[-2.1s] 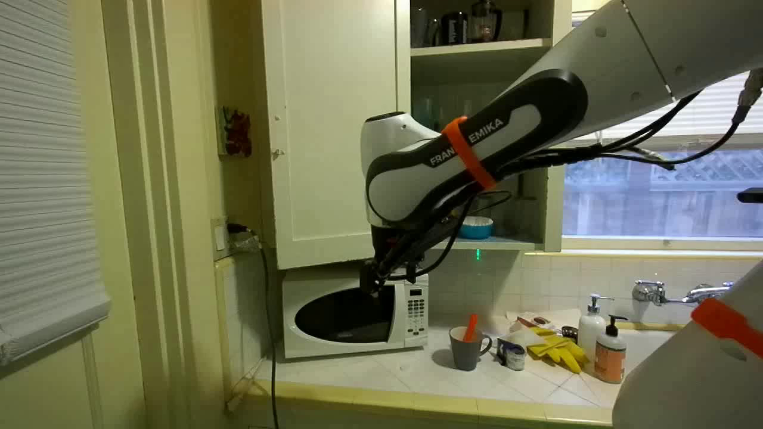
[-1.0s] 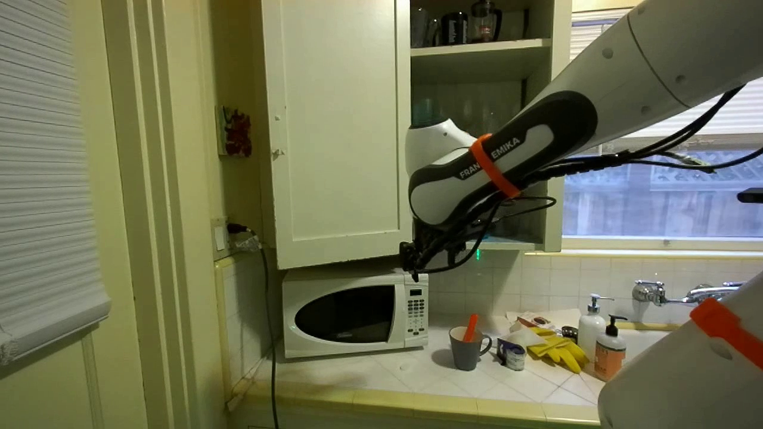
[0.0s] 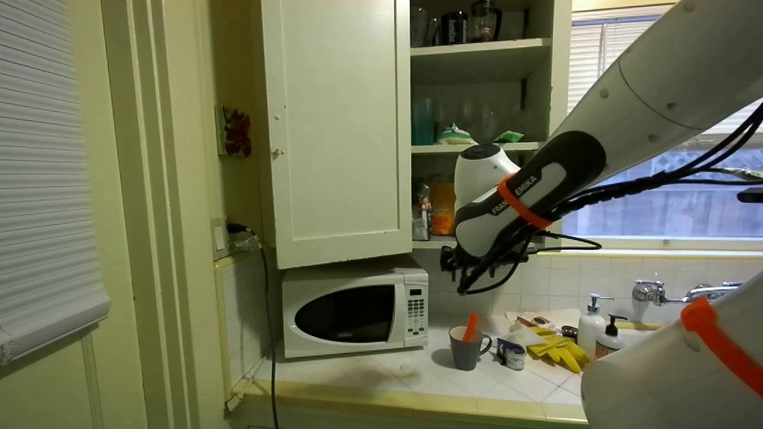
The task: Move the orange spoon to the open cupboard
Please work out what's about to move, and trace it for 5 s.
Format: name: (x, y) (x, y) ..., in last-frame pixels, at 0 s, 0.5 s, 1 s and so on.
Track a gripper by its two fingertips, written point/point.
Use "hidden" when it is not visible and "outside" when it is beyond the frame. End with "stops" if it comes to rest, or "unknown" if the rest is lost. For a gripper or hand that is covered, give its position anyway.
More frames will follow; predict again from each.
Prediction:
gripper: (490, 275)/(455, 280) (513, 284)/(479, 290) (513, 303)/(479, 306) (511, 305)/(478, 307) (512, 306)/(479, 306) (504, 312)/(472, 312) (498, 315)/(467, 315) (495, 318)/(465, 319) (493, 321)/(464, 320) (489, 323)/(465, 321) (481, 324)/(472, 323)

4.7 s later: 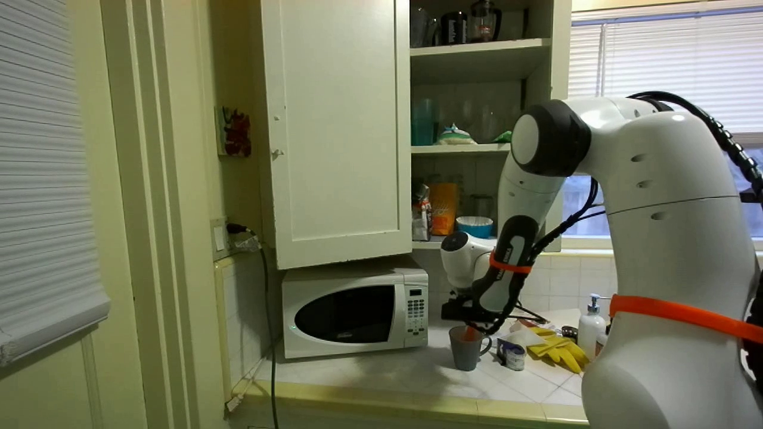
orange spoon: (469, 337) (469, 338) (470, 338) (467, 338) (465, 335) (465, 324) (467, 310) (471, 295) (477, 282) (479, 268) (479, 252)
gripper: (486, 324)/(468, 323) (481, 324)/(471, 323) (473, 322)/(469, 321) (471, 320)/(468, 320) (469, 315)/(466, 315) (471, 301)/(467, 300) (474, 291)/(470, 290) (483, 276)/(479, 275) (493, 268)/(490, 267) (500, 253)/(498, 251) (500, 240)/(499, 237)

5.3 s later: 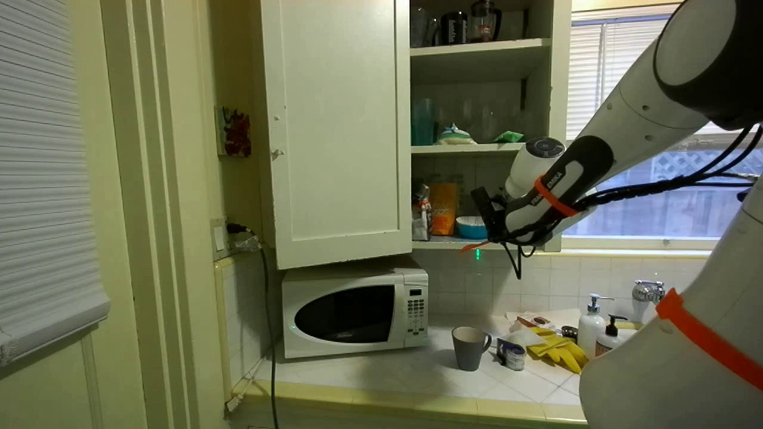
gripper: (502, 239)/(500, 236) (496, 237)/(495, 234) (492, 238)/(491, 235) (492, 236)/(491, 233) (493, 235)/(492, 232) (492, 237)/(491, 234) (490, 237)/(489, 234) (489, 243)/(485, 228) (489, 249)/(483, 225) (491, 254)/(480, 231) (494, 249)/(476, 227)

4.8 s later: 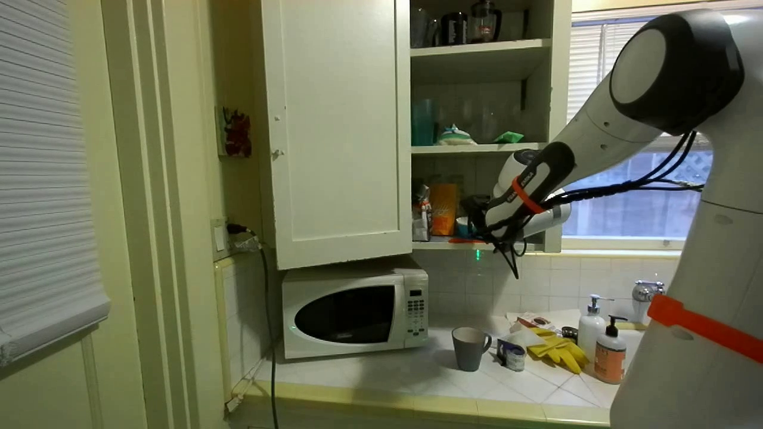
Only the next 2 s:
gripper: (495, 251)/(480, 229) (491, 249)/(470, 229) (500, 256)/(472, 243) (508, 252)/(476, 245) (507, 254)/(475, 251)

